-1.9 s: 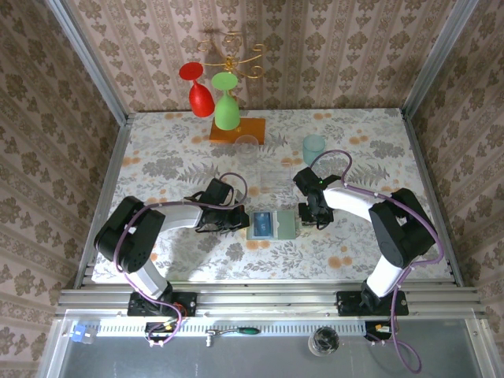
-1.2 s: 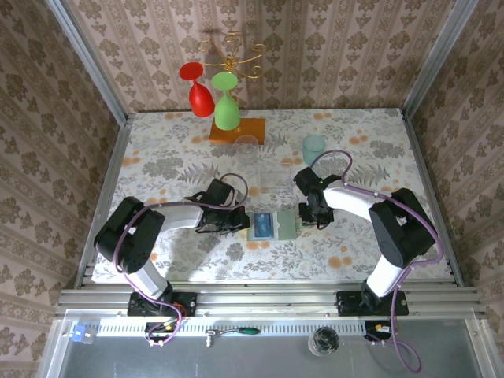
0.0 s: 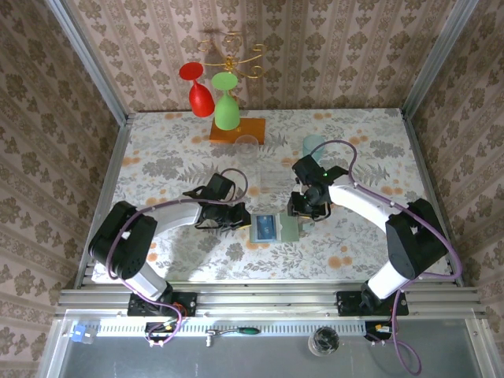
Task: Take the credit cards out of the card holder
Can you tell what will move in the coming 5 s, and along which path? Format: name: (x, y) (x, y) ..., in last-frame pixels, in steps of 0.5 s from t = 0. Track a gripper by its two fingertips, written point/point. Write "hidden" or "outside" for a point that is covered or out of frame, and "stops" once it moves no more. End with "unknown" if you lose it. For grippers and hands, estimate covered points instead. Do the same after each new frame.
robot's right gripper: (292, 214)/(302, 215) (271, 217)/(280, 219) (268, 218)/(276, 221) (266, 221)/(273, 224) (263, 223)/(269, 225) (259, 218)/(264, 220) (260, 219)/(266, 220) (266, 220)/(272, 221) stops

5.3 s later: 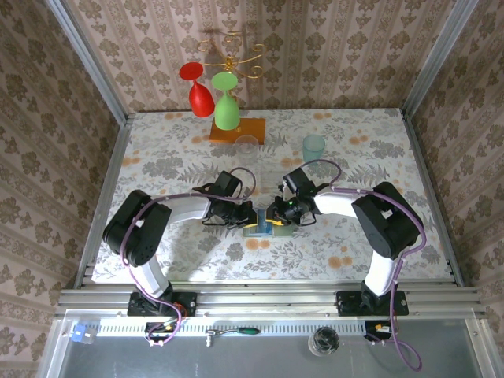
blue credit card: (264, 221) (267, 221) (273, 220) (277, 206) (279, 188) (278, 175) (277, 174) (277, 178) (277, 180) stops
robot's left gripper: (256, 223)/(257, 223) (256, 224)/(256, 224) (256, 223)/(256, 223) (254, 200)/(254, 200) (245, 180)/(245, 180) (246, 177)/(247, 177) (246, 173)/(246, 173) (240, 172)/(241, 171) (240, 172)/(242, 170) (241, 174)/(243, 172) (243, 178)/(245, 177)
robot's right gripper: (267, 219)/(270, 221) (270, 218)/(272, 218) (277, 215)/(277, 215) (279, 202)/(279, 202) (282, 184)/(282, 184) (279, 169)/(279, 169) (277, 170)/(277, 170) (277, 179)/(277, 177) (280, 173)/(281, 170) stops

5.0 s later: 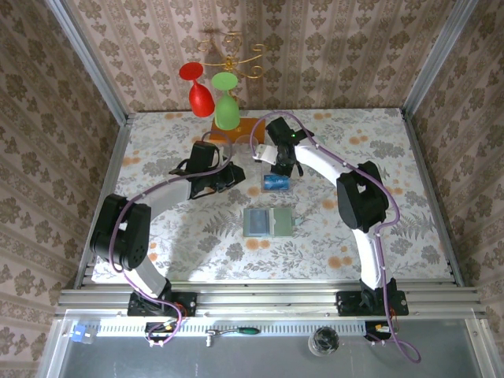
robot's left gripper: (243, 178)/(245, 177) (247, 181)/(249, 180) (244, 203)/(246, 202) (250, 213)/(251, 213) (249, 219)/(249, 219) (245, 221)/(246, 221) (245, 221)/(245, 221) (245, 221)/(245, 221) (248, 212)/(249, 212) (248, 214)/(248, 214) (245, 219)/(245, 219)
robot's right gripper: (279, 170)/(280, 167) (274, 165)/(277, 161) (266, 197)/(271, 195) (260, 206)/(264, 207) (255, 212)/(262, 214) (255, 215)/(261, 218) (257, 218)/(263, 221) (262, 218)/(268, 220) (266, 218)/(271, 220) (262, 215)/(265, 216) (261, 216)/(264, 217)

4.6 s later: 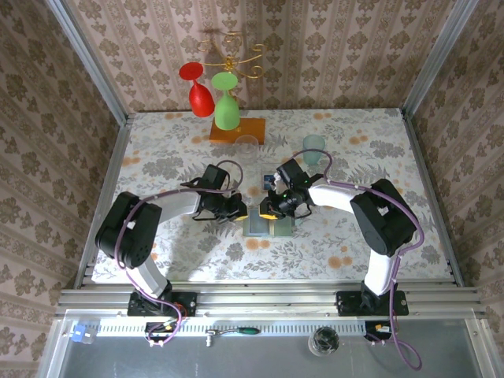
robot's left gripper: (247, 215)/(247, 215) (245, 220)/(245, 220) (244, 219)/(245, 219) (251, 211)/(256, 209) (255, 217)/(259, 214) (257, 215)/(260, 213) (265, 208)/(270, 206) (276, 212)/(279, 210) (279, 209)/(284, 207) (274, 197)/(279, 195) (254, 210)/(258, 208)
robot's right gripper: (261, 214)/(263, 215) (261, 217)/(265, 218) (265, 219)/(270, 221) (265, 219)/(270, 220) (265, 219)/(270, 221) (268, 217)/(273, 219) (276, 208)/(281, 210) (289, 209)/(294, 211) (290, 208)/(296, 211) (285, 201)/(291, 203) (268, 209)/(273, 211)

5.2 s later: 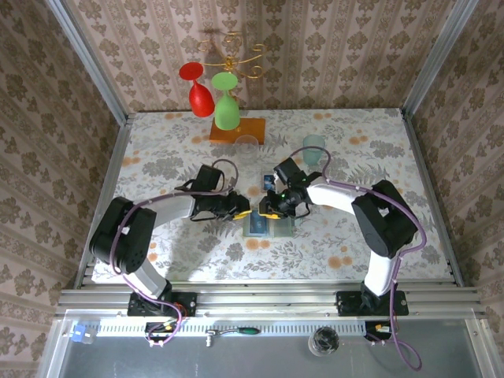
robot's left gripper: (248, 213)/(251, 210) (251, 213)/(253, 212) (251, 219)/(251, 219) (251, 220)/(252, 219) (251, 220)/(252, 219) (250, 221)/(252, 219) (249, 222)/(250, 221) (253, 219)/(254, 219) stops
robot's right gripper: (261, 213)/(267, 214) (261, 214)/(266, 215) (261, 216)/(267, 217) (263, 218)/(267, 219) (261, 218)/(266, 220) (262, 218)/(268, 219) (263, 217)/(269, 218) (264, 218)/(271, 219) (268, 221)/(274, 222) stops

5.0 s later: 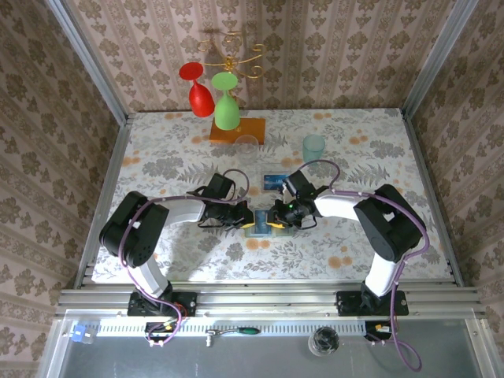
blue credit card: (263, 222) (264, 222) (269, 221) (278, 215) (278, 196) (277, 176) (276, 174) (275, 182) stops
robot's left gripper: (254, 223)/(254, 223) (255, 223)/(255, 223) (255, 223)/(255, 223) (257, 219)/(257, 219) (254, 208)/(255, 208) (245, 196)/(246, 195) (240, 193)/(240, 192) (240, 190)/(241, 189) (240, 196)/(240, 196) (241, 202)/(241, 202) (244, 209)/(244, 209)
robot's right gripper: (268, 222)/(271, 223) (267, 221)/(270, 222) (274, 218)/(276, 218) (283, 212)/(283, 212) (287, 190)/(287, 190) (283, 173)/(283, 173) (279, 168)/(279, 168) (279, 172)/(279, 170) (277, 174)/(278, 172) (256, 186)/(258, 184) (258, 205)/(261, 206)

